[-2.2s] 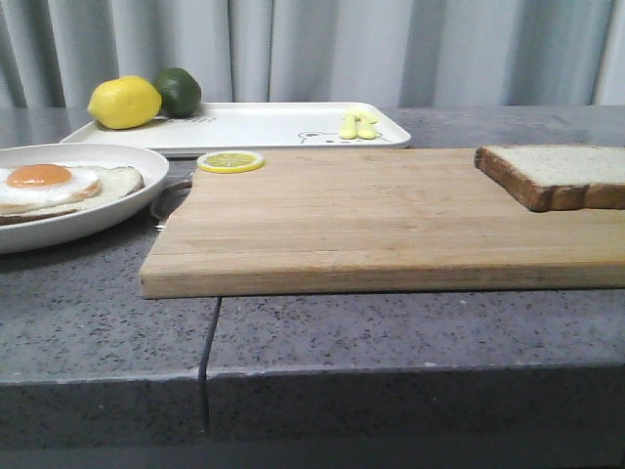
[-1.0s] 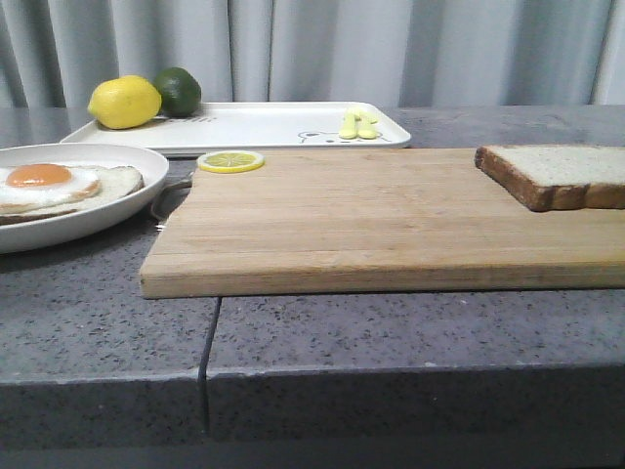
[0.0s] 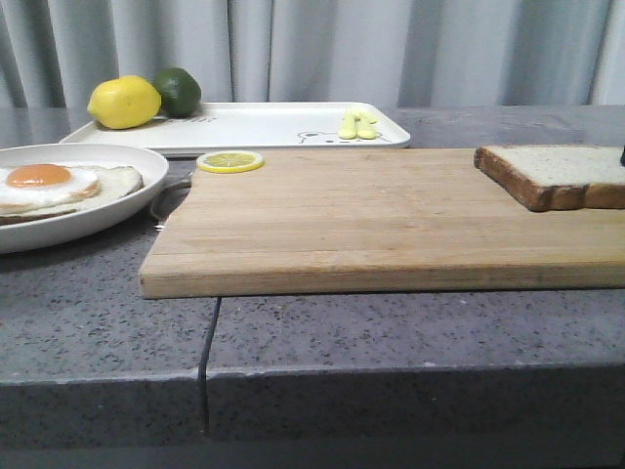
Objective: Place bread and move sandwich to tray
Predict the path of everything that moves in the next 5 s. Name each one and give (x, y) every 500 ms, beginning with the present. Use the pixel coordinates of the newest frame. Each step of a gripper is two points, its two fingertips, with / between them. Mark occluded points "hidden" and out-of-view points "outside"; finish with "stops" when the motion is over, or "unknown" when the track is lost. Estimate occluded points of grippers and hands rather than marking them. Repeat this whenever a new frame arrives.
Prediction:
white bread slice: (564, 176) (568, 170) (557, 76) hidden (193, 4) (54, 59) (46, 132) (49, 154) (57, 169) stops
robot's right gripper: outside outside outside outside outside (118, 21)/(132, 38) (112, 103)/(125, 118) (112, 131)/(130, 149) (103, 102)/(159, 154) outside outside

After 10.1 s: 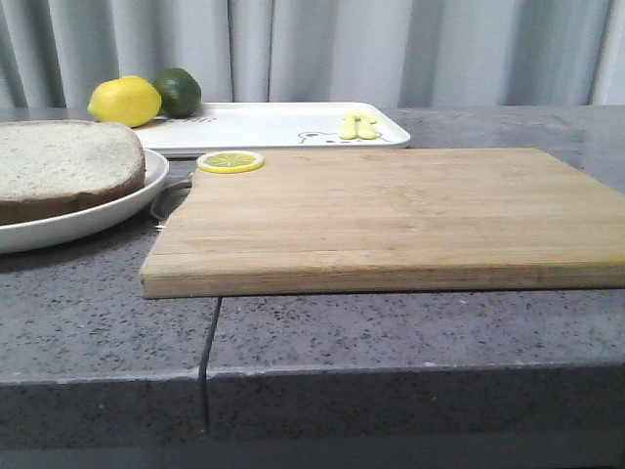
white bread slice: (57, 169) (57, 169) (60, 161) (74, 123) (104, 85) (158, 48) (211, 12) (232, 53) (240, 77) (240, 99) (239, 102)
round white plate: (51, 196) (51, 196) (53, 189) (66, 153) (95, 115) (148, 74) (200, 34) (222, 76) (229, 101) (228, 120) (227, 122)
robot's left gripper: outside outside outside outside outside outside (153, 4)/(154, 3) (185, 46)/(186, 45) (192, 66)/(193, 65) (190, 89)/(191, 88) (192, 89)/(193, 87)

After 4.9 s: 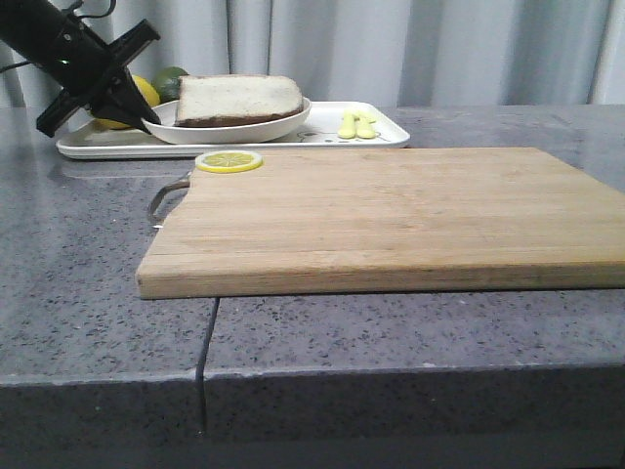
robot's left gripper: (192, 88)/(193, 87) (192, 89)/(195, 86) (182, 95)/(198, 77) (127, 25)/(145, 5) outside outside outside outside outside outside outside

